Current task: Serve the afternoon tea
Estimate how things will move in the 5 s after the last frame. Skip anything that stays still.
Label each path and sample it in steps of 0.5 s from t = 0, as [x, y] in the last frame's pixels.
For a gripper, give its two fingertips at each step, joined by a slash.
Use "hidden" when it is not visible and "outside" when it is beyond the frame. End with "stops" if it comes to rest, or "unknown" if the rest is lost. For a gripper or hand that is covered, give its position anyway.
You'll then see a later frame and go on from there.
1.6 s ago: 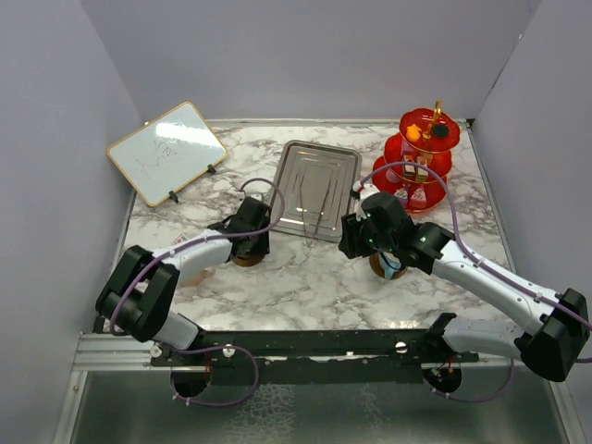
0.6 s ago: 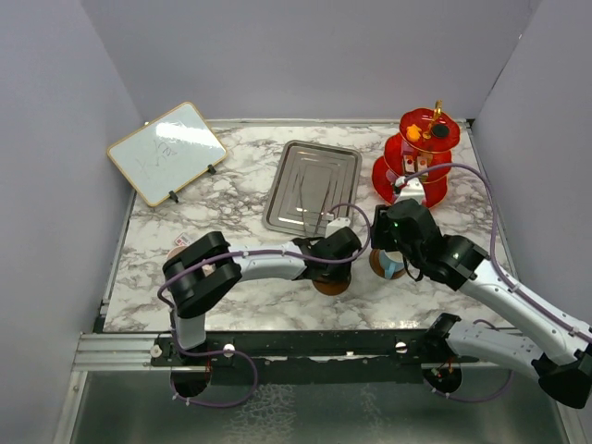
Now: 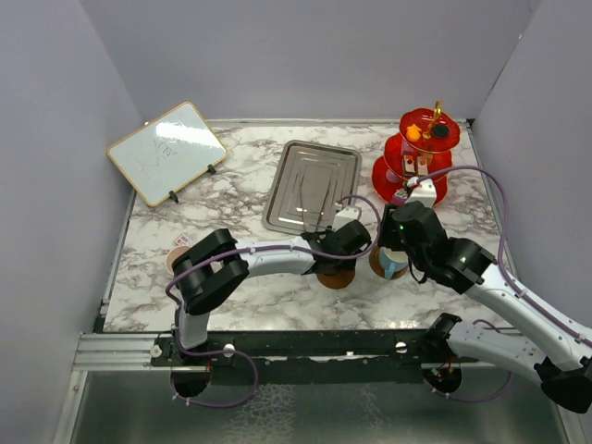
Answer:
robot's left gripper: [340, 256]/[351, 259] [336, 256]/[352, 260] [336, 263]/[351, 267] [338, 258]/[352, 261] [330, 242]/[354, 250] [241, 219]/[274, 218] [175, 228]/[208, 216] [158, 255]/[182, 235] [162, 271]/[178, 249] [170, 278]/[180, 263] [183, 271]/[185, 268]
robot's right gripper: [380, 226]/[397, 227] [382, 226]/[399, 227] [382, 227]/[399, 227] [382, 228]/[400, 228] [378, 228]/[396, 228] [348, 237]/[363, 231] [334, 244]/[347, 235] stops

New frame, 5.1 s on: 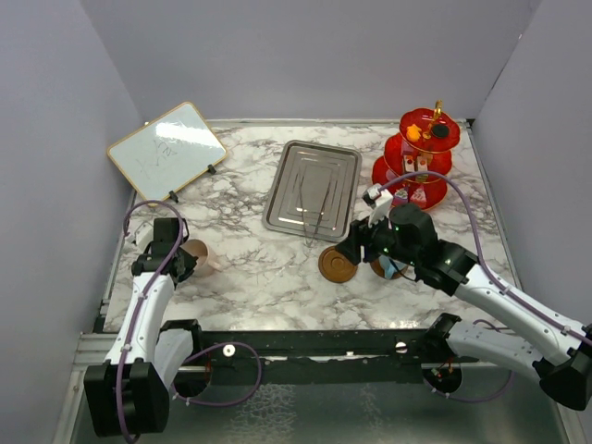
pink mug: [195, 259] [215, 257] [236, 255] [248, 254] [248, 254] [247, 254] [246, 254] [249, 257] [260, 260] [268, 259] [275, 257]
robot's left gripper: [187, 268]/[189, 266] [217, 261]/[220, 259] [232, 257]/[237, 255] [222, 250]/[243, 244] [195, 231]/[219, 225] [181, 225]/[214, 218] stops
robot's right gripper: [336, 247]/[349, 238] [327, 257]/[339, 248] [317, 263]/[329, 253] [293, 278]/[306, 265] [268, 281]/[285, 265] [251, 277]/[268, 262] [252, 272]/[263, 262] [259, 268]/[262, 265] [272, 273]/[276, 270] [284, 279]/[287, 276] [287, 273]/[291, 270]

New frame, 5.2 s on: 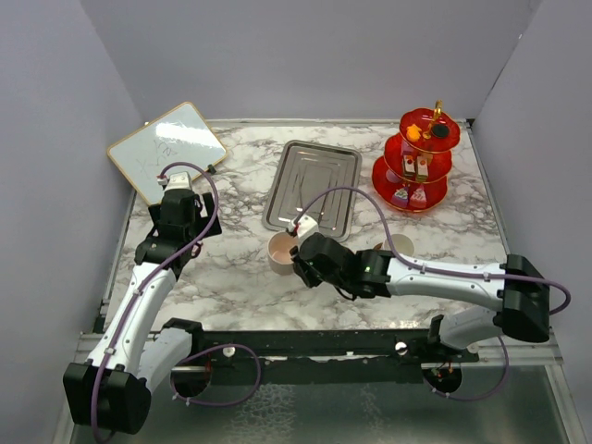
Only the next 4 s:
pink mug: [284, 253] [320, 252] [335, 255] [341, 257] stops
robot's left gripper: [177, 227]/[212, 219] [177, 227]/[212, 220] [177, 227]/[212, 220] [178, 228]/[212, 221] [178, 229]/[212, 221] [178, 229]/[213, 222] [179, 229]/[213, 221] [178, 206]/[213, 197] [148, 164]/[189, 154]
robot's right gripper: [296, 269]/[300, 266] [334, 269]/[339, 267] [346, 271]/[351, 270] [345, 275]/[349, 274] [344, 274]/[349, 273] [340, 270]/[353, 268] [339, 253]/[354, 249] [397, 193]/[415, 196] [422, 134]/[461, 138]

